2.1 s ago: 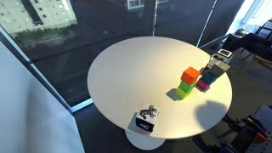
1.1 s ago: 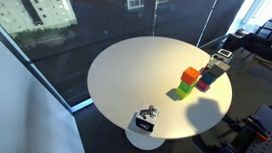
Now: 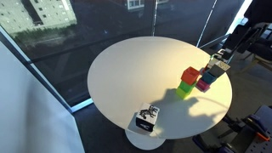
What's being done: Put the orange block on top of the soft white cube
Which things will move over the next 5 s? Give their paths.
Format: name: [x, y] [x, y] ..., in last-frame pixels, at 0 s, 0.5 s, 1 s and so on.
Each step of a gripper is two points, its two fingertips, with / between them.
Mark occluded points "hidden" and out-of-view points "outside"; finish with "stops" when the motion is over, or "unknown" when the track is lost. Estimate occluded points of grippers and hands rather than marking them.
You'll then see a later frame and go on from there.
orange block: [190, 76] [190, 76] [190, 76] [190, 76] [190, 76] [191, 76] [191, 76] [191, 74] [199, 66] [210, 56] [219, 48]
gripper: [241, 53]/[226, 59] [220, 57]/[206, 64] [210, 60]/[197, 68] [204, 63]/[191, 71] [202, 65]/[189, 73] [200, 68]/[187, 77] [197, 71]/[187, 78] [195, 70]/[187, 74] [203, 64]/[195, 68] [216, 52]/[206, 56] [228, 43]/[218, 46]

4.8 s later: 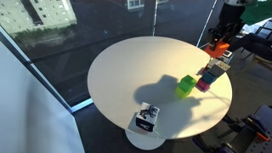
orange block: [217, 49] [223, 47] [229, 44] [234, 42] [233, 44] [231, 46] [230, 48] stops
gripper: [223, 46]/[213, 50] [236, 39]/[225, 42] [241, 39]/[230, 41] [241, 41]/[229, 43] [239, 43]/[228, 45] [238, 45]/[227, 46] [237, 47]/[226, 48] [236, 47]/[225, 49] [241, 44]/[221, 47] [243, 40]/[223, 43] [243, 35]/[224, 39]

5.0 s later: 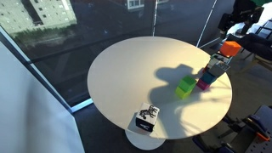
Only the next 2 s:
gripper: [243, 35]/[224, 39] [258, 30]/[239, 35] outside/[257, 28] outside outside

